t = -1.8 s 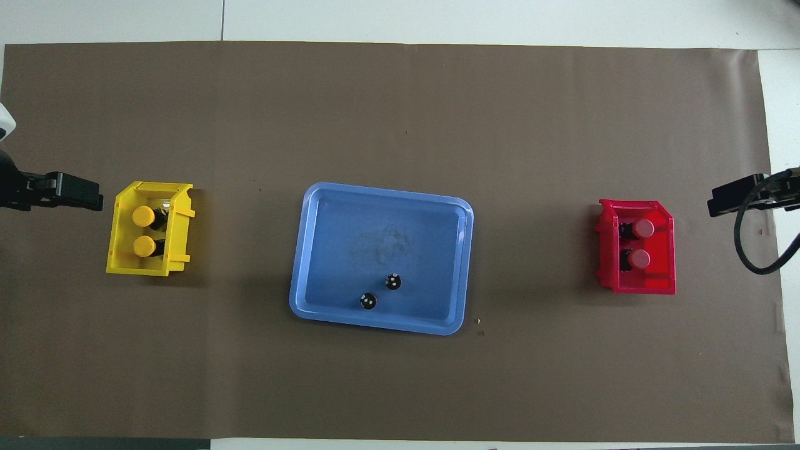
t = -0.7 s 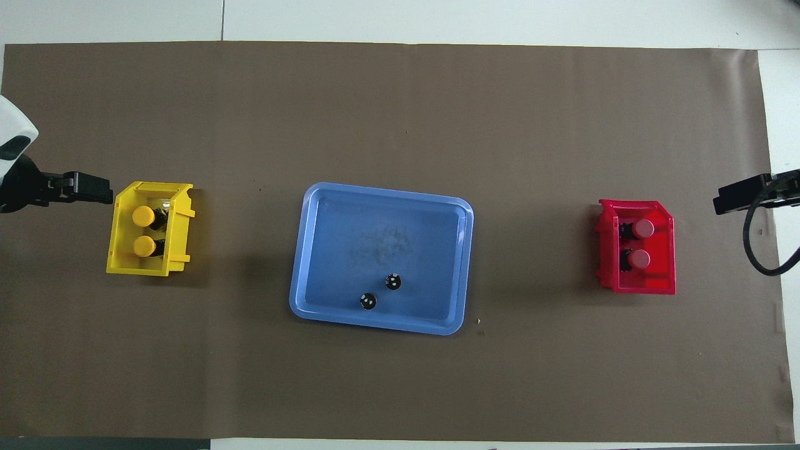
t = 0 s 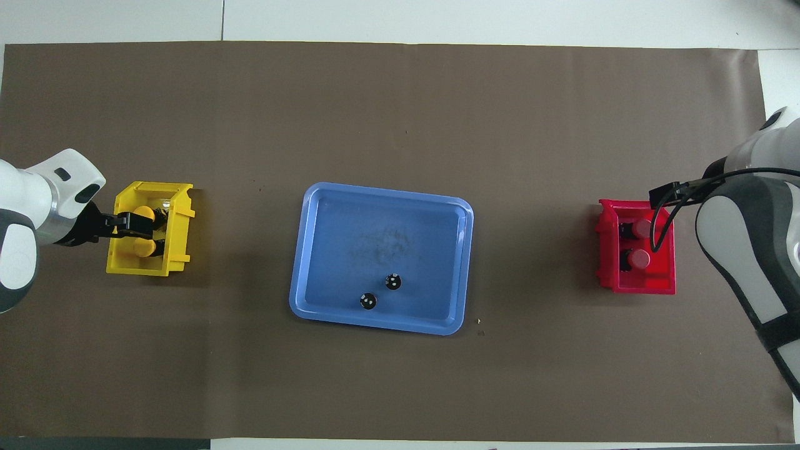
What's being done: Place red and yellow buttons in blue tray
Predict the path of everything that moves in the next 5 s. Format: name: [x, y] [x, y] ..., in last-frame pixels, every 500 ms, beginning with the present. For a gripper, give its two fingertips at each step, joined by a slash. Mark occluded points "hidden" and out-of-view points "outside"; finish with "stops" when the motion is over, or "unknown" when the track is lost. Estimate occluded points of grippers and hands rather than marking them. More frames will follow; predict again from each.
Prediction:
red button: [638, 229] [638, 229] [638, 229] [638, 229] [638, 229] [655, 200] [502, 183] hidden hidden hidden hidden
robot's left gripper: [146, 232]/[95, 235] [142, 239]/[104, 242] [146, 246]/[113, 249] [148, 249]/[115, 252] [149, 249]/[116, 253] [149, 243]/[116, 247] [149, 240]/[116, 244] [161, 246]/[128, 251] [161, 244]/[130, 249] [156, 244]/[134, 247] [150, 240]/[128, 243]
robot's right gripper: [708, 198]/[656, 203] [681, 213]/[642, 216] [666, 217]/[634, 220] [659, 223]/[632, 225] [654, 223]/[633, 225] [681, 191]/[657, 194] [508, 176]/[484, 175] [419, 197]/[398, 196] [412, 213]/[392, 212] [425, 212]/[385, 210] [570, 154]/[516, 154]

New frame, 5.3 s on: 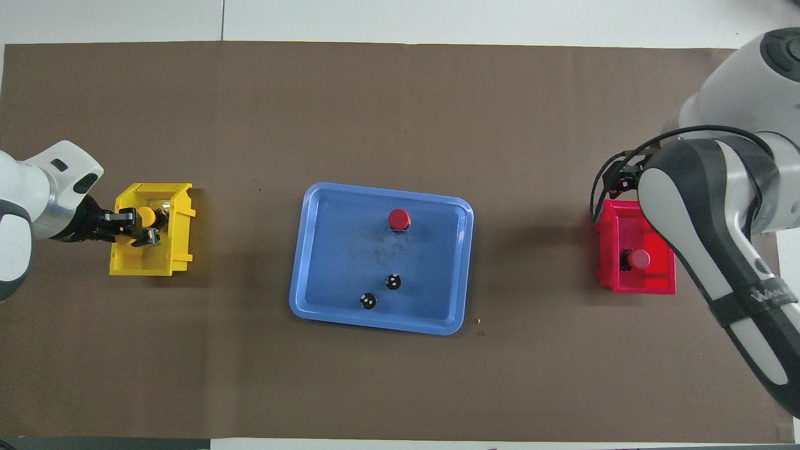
red button: [635, 259] [635, 259] [635, 259] [635, 259] [636, 258] [641, 247] [615, 216] [503, 198] [443, 213] [438, 228] [439, 230]
yellow button: [136, 235] [161, 228] [275, 216] [347, 221] [367, 230] stops
robot's left gripper: [137, 232]/[114, 236] [154, 224]/[129, 227] [282, 211]/[258, 213] [351, 218]/[330, 217] [366, 228]/[345, 226] [374, 223]/[343, 224] [351, 206]/[305, 212] [176, 200]/[131, 202] [142, 214]/[101, 215] [155, 209]/[123, 211] [165, 211]/[132, 214]
robot's right gripper: [659, 186]/[610, 189] [681, 229]/[643, 231] [658, 245]/[627, 248] [654, 252]/[624, 256] [649, 253]/[629, 256] [659, 243]/[638, 246] [662, 202]/[636, 205] [492, 189]/[468, 186] [450, 215]/[429, 213] [453, 226]/[433, 225] [468, 220]/[429, 218]

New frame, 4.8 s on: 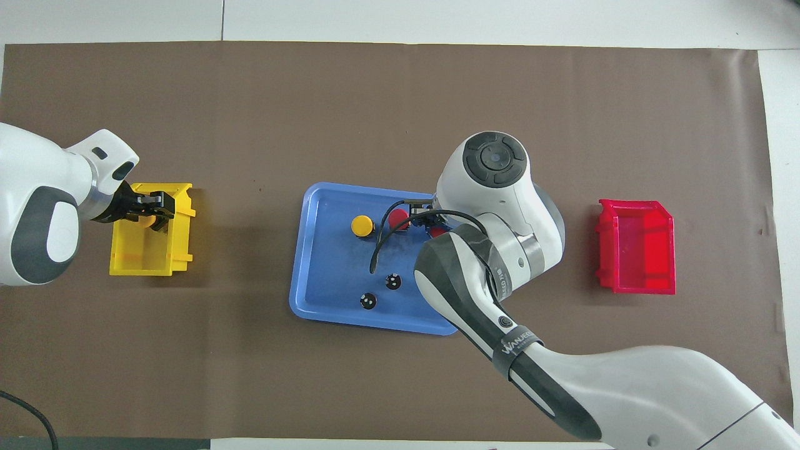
yellow button: [150, 217] [150, 217] [150, 217] [150, 217] [150, 217] [146, 209] [173, 198] [243, 202] [302, 212] [332, 223] [333, 229]
robot's left gripper: [168, 211]/[135, 215] [157, 210]/[123, 215] [155, 211]/[121, 215] [157, 212]/[124, 216] [158, 213]/[127, 217] [148, 209]/[126, 211] [154, 187]/[128, 187] [257, 199]/[235, 197] [310, 204]/[289, 201] [335, 220]/[314, 215] [335, 228]/[316, 225]
robot's right gripper: [457, 227]/[431, 225] [503, 189]/[451, 185] [658, 163]/[590, 158] outside/[733, 196] outside/[757, 218] outside/[761, 220] outside/[749, 220] stops

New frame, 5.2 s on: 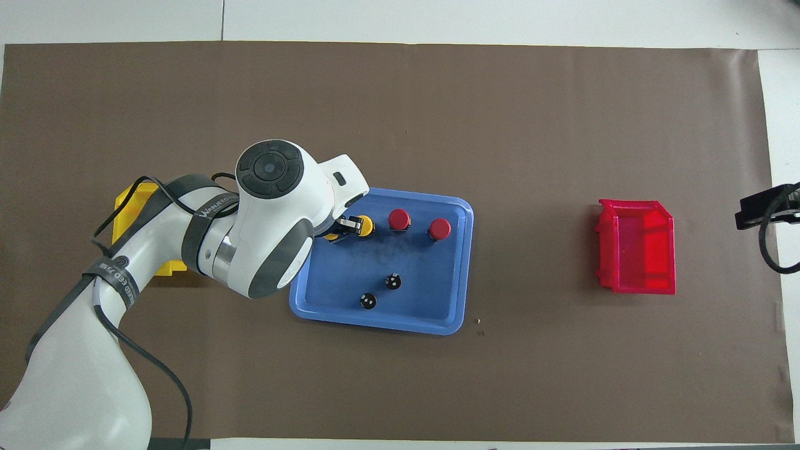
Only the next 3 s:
robot's left gripper: [340, 229]/[320, 225] [346, 230]/[315, 225] [337, 229]/[305, 225] [302, 216]/[250, 212] [147, 212]/[80, 222] [104, 224]/[32, 231] [72, 226]/outside

